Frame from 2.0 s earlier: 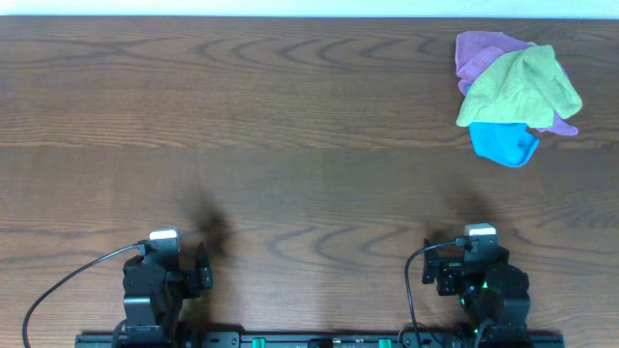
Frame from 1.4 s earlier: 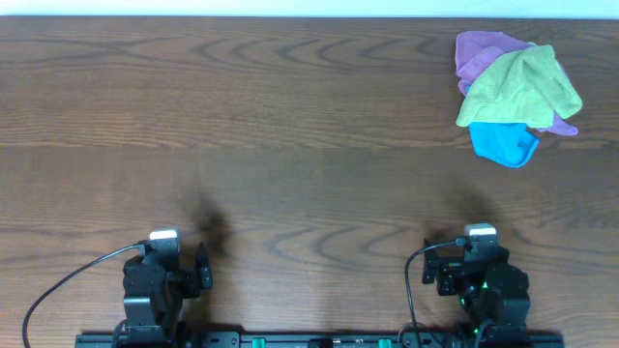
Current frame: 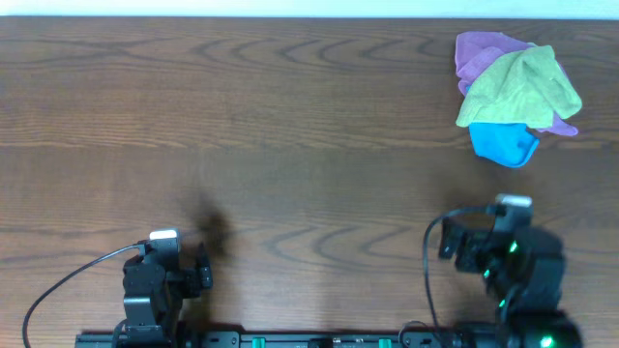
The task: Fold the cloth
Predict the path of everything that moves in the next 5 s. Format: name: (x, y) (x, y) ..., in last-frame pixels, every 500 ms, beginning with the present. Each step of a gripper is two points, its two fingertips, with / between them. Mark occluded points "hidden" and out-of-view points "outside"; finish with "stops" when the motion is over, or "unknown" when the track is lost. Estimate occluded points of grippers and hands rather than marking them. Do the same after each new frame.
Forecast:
green cloth: (519, 90) (519, 90) (519, 90) (519, 90) (519, 90) (519, 91) (516, 94) (496, 104) (430, 128) (316, 150) (305, 166)
robot's right gripper: (445, 217)/(497, 223) (483, 107)/(538, 121) (513, 74)/(564, 91) (510, 58)/(556, 75) (525, 58)/(568, 77) (538, 71)/(566, 85) (536, 84)/(536, 84) (532, 68)/(532, 68) (433, 94)/(433, 94) (302, 121)/(302, 121) (325, 130)/(352, 117)

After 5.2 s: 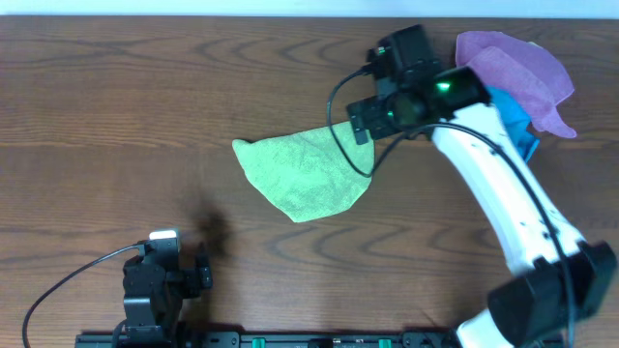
green cloth: (310, 171) (310, 171) (310, 171) (310, 171) (310, 171) (310, 171) (310, 171) (300, 161) (274, 135) (252, 115) (252, 115)
robot's left gripper: (154, 249)/(202, 246) (155, 248)/(202, 245) (175, 236)/(219, 235) (205, 234)/(237, 223) (235, 211)/(257, 182) (248, 188)/(268, 160) (245, 179)/(266, 151) (255, 161)/(256, 160) (221, 77)/(226, 72) (176, 87)/(202, 60) (193, 117)/(220, 92)
robot's right gripper: (354, 124)/(402, 110) (339, 144)/(382, 128) (309, 175)/(345, 150) (332, 157)/(372, 147) (332, 159)/(373, 151) (333, 163)/(375, 156) (334, 165)/(375, 157) (335, 166)/(375, 159) (329, 168)/(366, 161) (297, 128)/(334, 117) (320, 114)/(354, 107)

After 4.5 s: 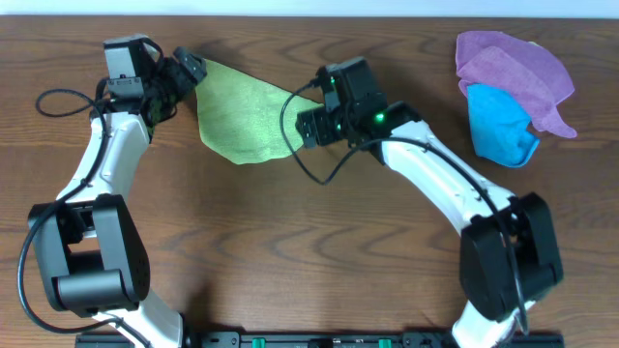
green cloth: (252, 115) (252, 115) (252, 115) (252, 115) (266, 118) (302, 131) (307, 135) stops
robot's left gripper: (177, 90)/(203, 63) (194, 119)/(221, 94) (201, 126)/(227, 101) (203, 126)/(229, 101) (203, 126)/(229, 101) (205, 126)/(230, 101) (206, 126)/(231, 101) (206, 137)/(233, 112) stops
robot's right gripper: (298, 124)/(335, 112) (320, 113)/(353, 106) (313, 114)/(343, 107) (296, 121)/(312, 116) (305, 129)/(305, 129) (301, 110)/(329, 107) (321, 142)/(357, 138) (301, 176)/(330, 163) (303, 175)/(325, 165) (305, 170)/(321, 163) (319, 169)/(319, 169)

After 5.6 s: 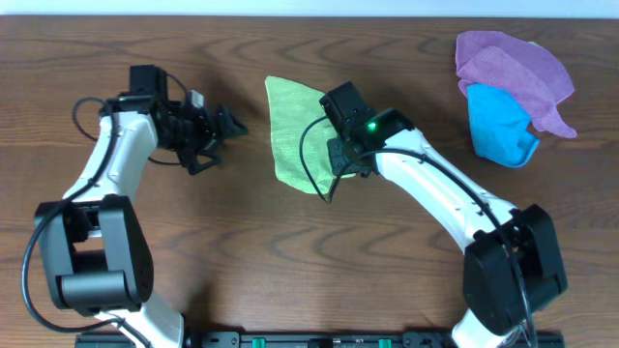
green cloth: (312, 136) (317, 138) (322, 139) (326, 140) (327, 140) (325, 139) (314, 130) (310, 92) (309, 70) (311, 80) (313, 90)
robot's left gripper: (223, 157)/(250, 132) (248, 164)/(278, 144) (256, 173)/(283, 153) (277, 173)/(304, 155) (286, 171)/(308, 157) (297, 160)/(297, 160) (264, 118)/(264, 117) (249, 60)/(249, 59) (252, 14)/(253, 13) (259, 18)/(259, 17) (263, 73)/(264, 73)
robot's right gripper: (351, 158)/(351, 158) (374, 172)/(374, 172) (376, 169)/(376, 169) (376, 170)/(376, 170) (376, 170)/(376, 170) (375, 169)/(375, 169) (358, 128)/(358, 128) (379, 65)/(379, 65) (375, 40)/(375, 40) (384, 22)/(384, 22) (386, 69)/(386, 69)

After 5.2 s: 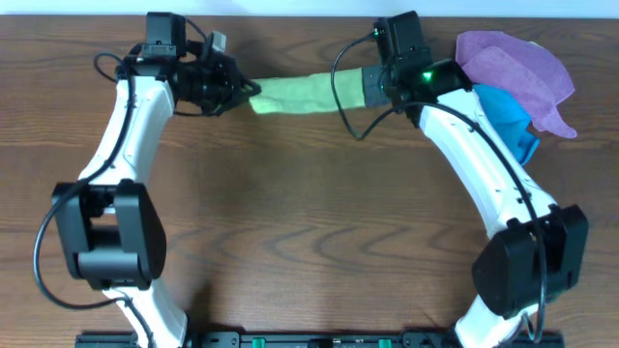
green cloth: (314, 94) (304, 120) (299, 138) (293, 160) (298, 171) (298, 171) (295, 153) (296, 142) (297, 136) stops
robot's left gripper: (258, 92)/(259, 92) (249, 131)/(250, 131) (244, 179)/(245, 179) (244, 210)/(244, 210) (243, 218)/(243, 218) (245, 211)/(245, 211) (246, 171)/(246, 171) (243, 139)/(244, 138) (244, 122)/(244, 121) (245, 118)/(245, 117) (245, 122)/(246, 122)
robot's right gripper: (381, 82)/(381, 82) (365, 119)/(365, 119) (367, 153)/(367, 153) (364, 193)/(364, 193) (370, 219)/(370, 219) (363, 197)/(363, 197) (356, 153)/(356, 153) (364, 127)/(364, 127) (362, 120)/(362, 120) stops

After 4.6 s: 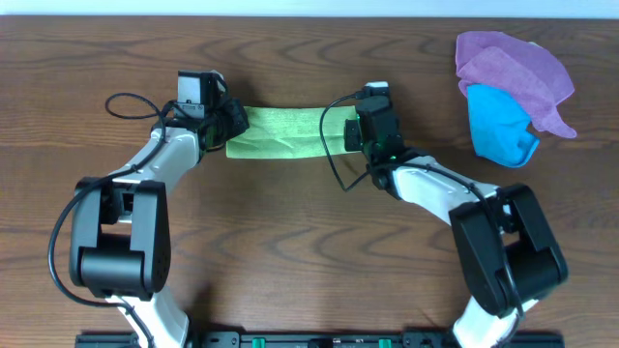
robot's left gripper: (244, 117)/(245, 117) (246, 120)/(246, 119) (238, 122)/(250, 116) (222, 111)/(236, 103) (223, 124)/(240, 113) (227, 118)/(243, 108) (225, 110)/(241, 100) (227, 112)/(243, 102) (232, 113)/(247, 102) (240, 110)/(254, 101) (239, 96)/(249, 87)
robot's right gripper: (360, 116)/(360, 116) (360, 120)/(361, 120) (355, 122)/(369, 121) (358, 124)/(371, 124) (361, 123)/(374, 123) (358, 125)/(370, 124) (358, 125)/(370, 124) (358, 126)/(370, 125) (358, 126)/(369, 125) (360, 131)/(370, 130) (361, 133)/(370, 133)

